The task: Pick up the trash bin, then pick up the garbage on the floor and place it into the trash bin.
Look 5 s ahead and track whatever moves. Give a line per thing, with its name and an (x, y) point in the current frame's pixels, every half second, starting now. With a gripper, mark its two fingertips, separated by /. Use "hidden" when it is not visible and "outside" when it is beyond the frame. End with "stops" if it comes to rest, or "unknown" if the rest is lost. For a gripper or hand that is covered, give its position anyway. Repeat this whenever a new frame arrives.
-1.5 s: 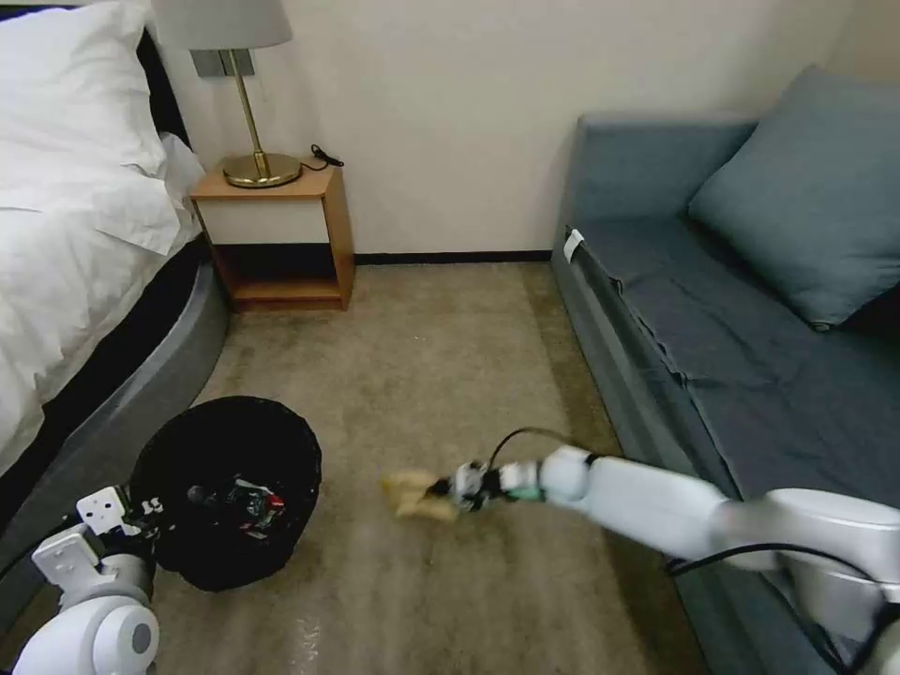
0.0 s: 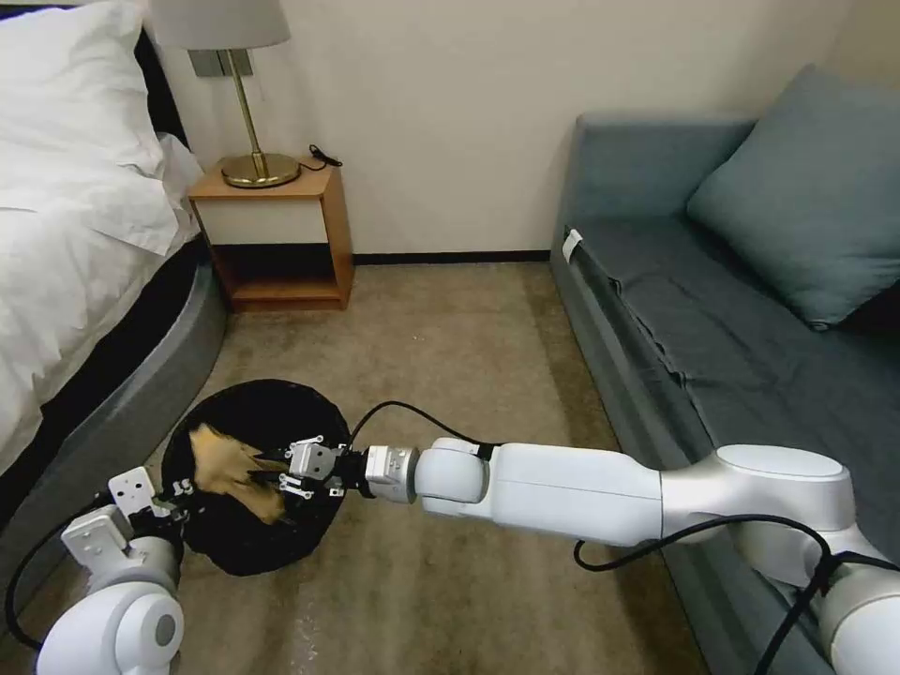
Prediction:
black-lined trash bin: (256, 477) (283, 483) (300, 497) (301, 514) stops
crumpled brown paper: (235, 472) (276, 493) (299, 516) (298, 531) stops
robot's left gripper: (179, 476)/(182, 474) (188, 477)/(190, 476) (238, 513)/(239, 511) (236, 529)/(238, 528) (205, 507)/(233, 488) (171, 440)/(237, 423) (184, 421)/(256, 412) (194, 421)/(269, 414) (201, 434)/(275, 427) (211, 420)/(285, 418) (214, 418)/(288, 416)
robot's right gripper: (258, 459)/(255, 472) (270, 369)/(248, 424) (330, 333)/(299, 402) (340, 337)/(309, 405) (345, 336)/(314, 403) (423, 270)/(374, 319) (692, 277)/(615, 288) (723, 385)/(637, 382) (673, 419)/(595, 415) stops

